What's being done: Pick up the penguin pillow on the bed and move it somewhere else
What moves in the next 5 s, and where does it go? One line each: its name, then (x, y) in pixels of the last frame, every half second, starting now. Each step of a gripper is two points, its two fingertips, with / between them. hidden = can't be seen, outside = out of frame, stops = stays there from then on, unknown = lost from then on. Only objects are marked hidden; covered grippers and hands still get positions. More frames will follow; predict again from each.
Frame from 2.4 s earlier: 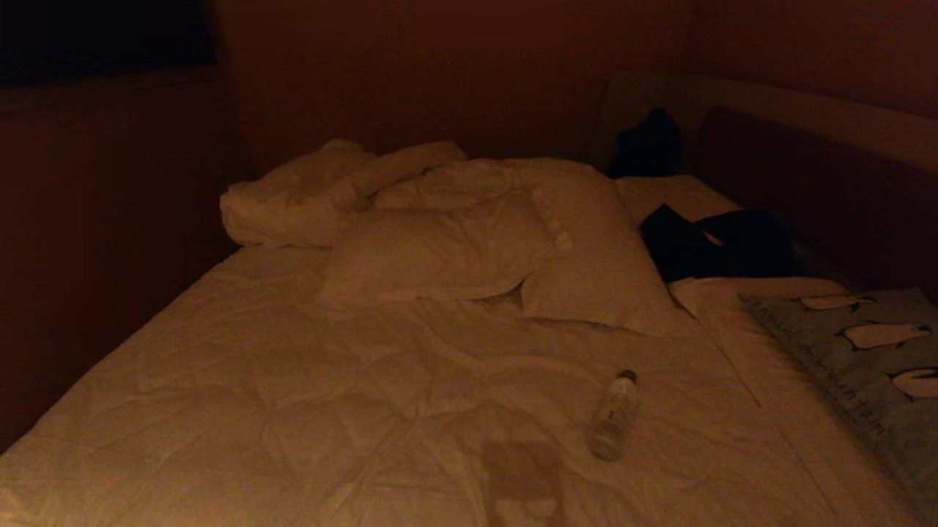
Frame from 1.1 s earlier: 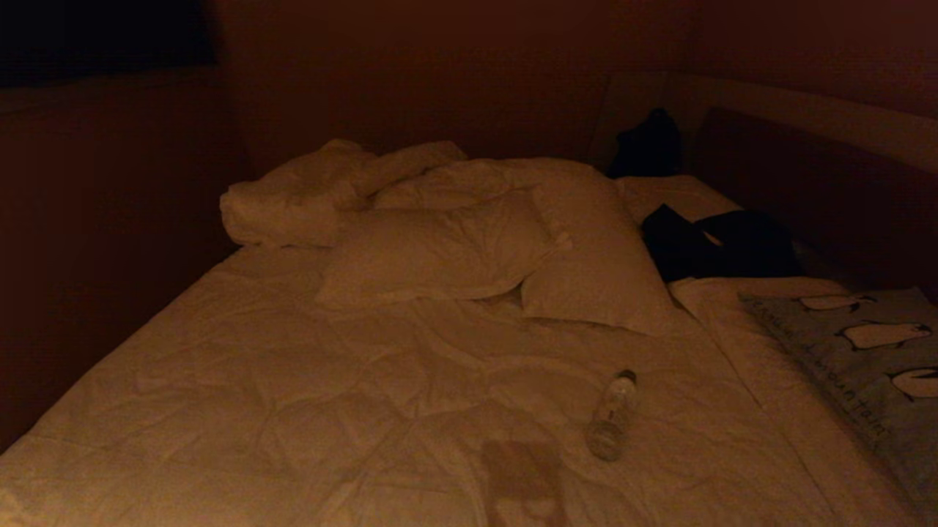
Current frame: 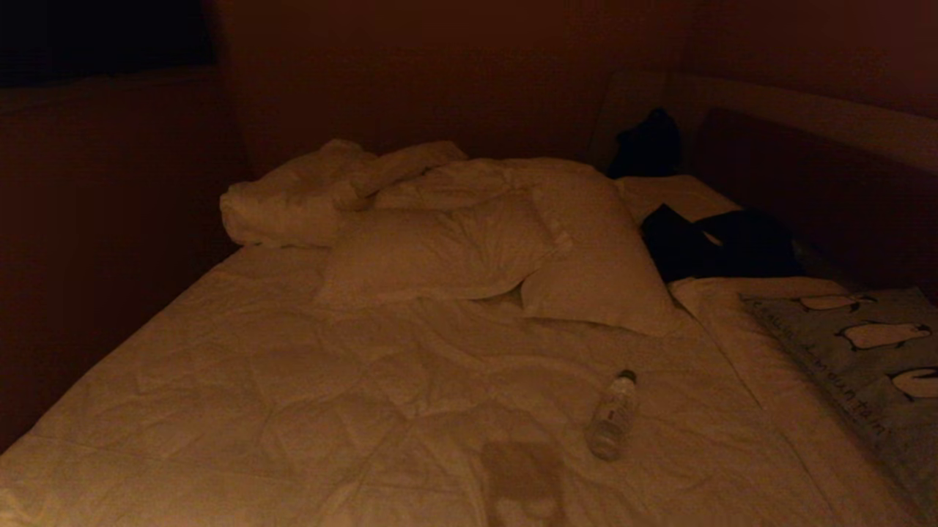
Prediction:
robot's right gripper: outside outside outside outside outside outside outside outside outside outside (838, 329)/(838, 329)

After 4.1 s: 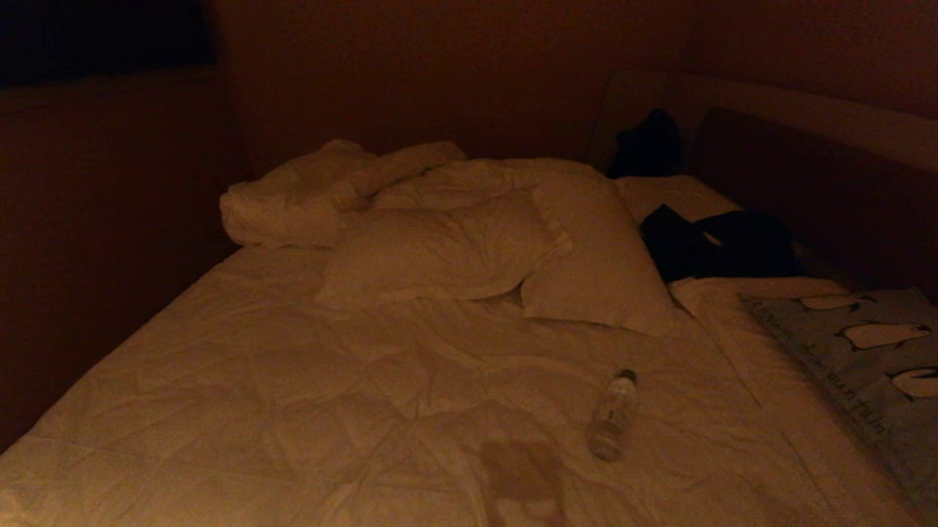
robot's right gripper: outside (937, 345)/(937, 345) (836, 322)/(836, 322) (899, 277)/(899, 277) (928, 315)/(937, 318) outside outside outside (921, 415)/outside (916, 427)/outside (906, 445)/(937, 458)

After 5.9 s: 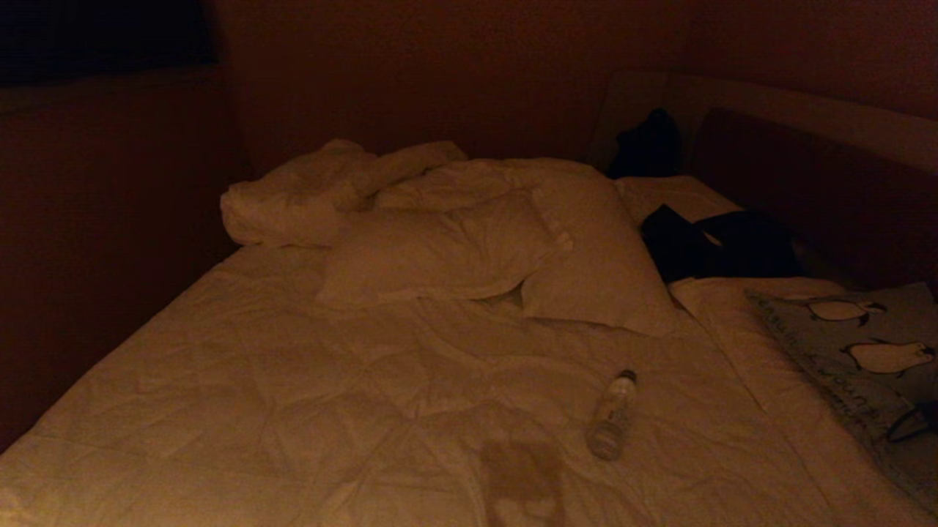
penguin pillow: (894, 378) (887, 364) (865, 313) (828, 267) (805, 248) (803, 245) (812, 244) (821, 243) stops
robot's right gripper: (927, 425)/outside outside outside (903, 207)/(904, 209) (876, 192)/(877, 194) (881, 178)/(881, 180) (900, 174)/(901, 175) (904, 185)/(905, 186) stops

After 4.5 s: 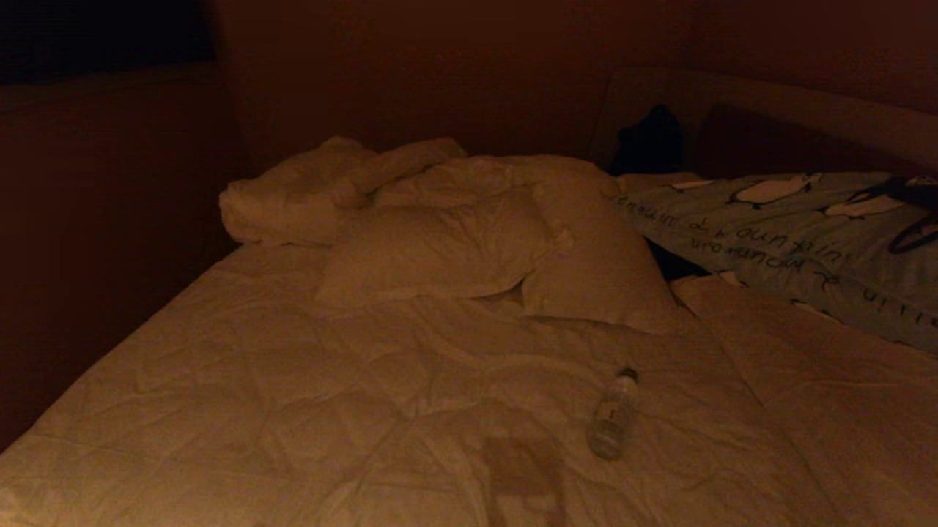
penguin pillow: (824, 246) (824, 247) (821, 247) (819, 249) (814, 252) (803, 255) (784, 261) (753, 277) (715, 300) (663, 334) (619, 364)
robot's right gripper: (903, 186)/(904, 187) (902, 187)/(904, 188) (900, 187)/(902, 189) (897, 189)/(899, 190) (887, 190)/(889, 191) (859, 194)/(861, 195) (822, 194)/(824, 195) (766, 203)/(768, 204) (708, 228)/(709, 228) (655, 264)/(657, 264) (611, 298)/(613, 298)

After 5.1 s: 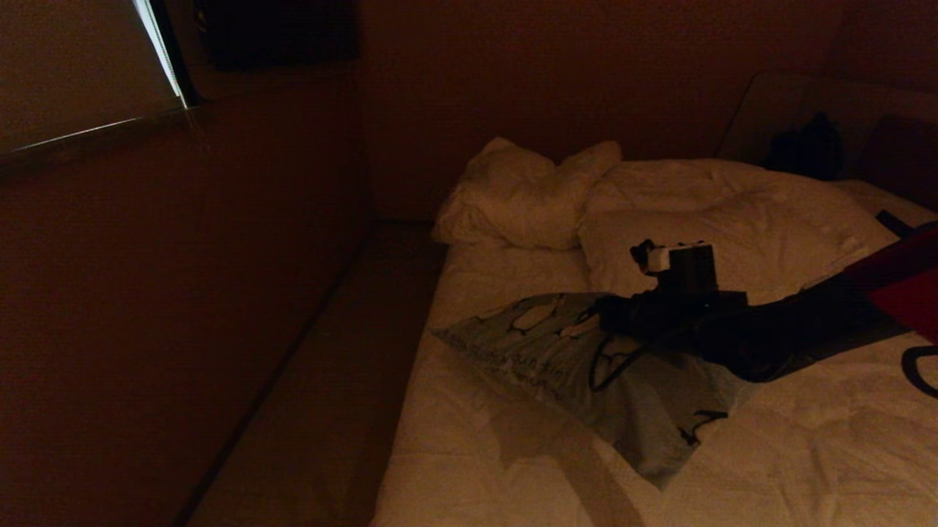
penguin pillow: (608, 372) (593, 394) (578, 417) (583, 425) (590, 430) stops
robot's right gripper: (603, 304)/(605, 305) (588, 336)/(590, 337) (583, 371)/(585, 371) (571, 389)/(591, 383) (563, 355)/(606, 343) (614, 244)/(676, 237) (766, 144)/(849, 152) (901, 97)/(928, 102) outside outside outside

